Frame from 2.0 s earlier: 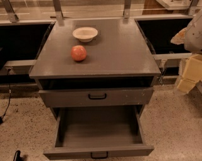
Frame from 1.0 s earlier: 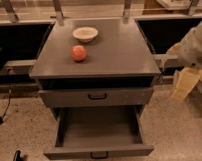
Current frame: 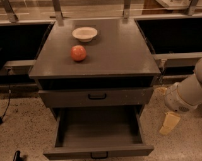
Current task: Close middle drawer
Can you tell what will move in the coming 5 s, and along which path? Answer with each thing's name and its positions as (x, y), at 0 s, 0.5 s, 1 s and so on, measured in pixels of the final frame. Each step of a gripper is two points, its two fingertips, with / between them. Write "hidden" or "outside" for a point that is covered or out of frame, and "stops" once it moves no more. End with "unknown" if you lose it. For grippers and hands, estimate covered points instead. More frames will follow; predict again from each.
robot gripper: (156, 89)/(163, 133) (145, 104)/(152, 144) (134, 118)/(142, 155) (131, 136)/(136, 157) (130, 148)/(131, 152) (129, 150)/(130, 154) (128, 155)/(130, 160) (126, 156)/(127, 160) (123, 156)/(124, 159) stops

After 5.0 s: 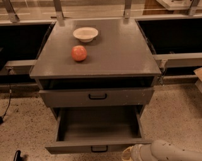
grey drawer with black handle: (99, 130) (99, 127) (99, 125) (99, 125) (99, 125) (99, 125) (99, 123) (98, 119) (98, 119) stops
robot gripper: (122, 156)/(122, 159) (125, 143)/(122, 160) (125, 139)/(122, 160) (119, 145)/(117, 158) (114, 147)/(115, 149) (112, 142)/(112, 148) (113, 136)/(110, 155) (117, 129)/(110, 157) (115, 129)/(109, 152) (113, 129)/(108, 146) (116, 125)/(109, 148)

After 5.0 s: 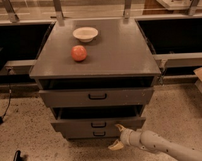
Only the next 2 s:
robot gripper: (116, 125)/(109, 148) (118, 122)/(109, 150) (118, 120)/(109, 149) (117, 118)/(108, 147) (117, 116)/(108, 144)

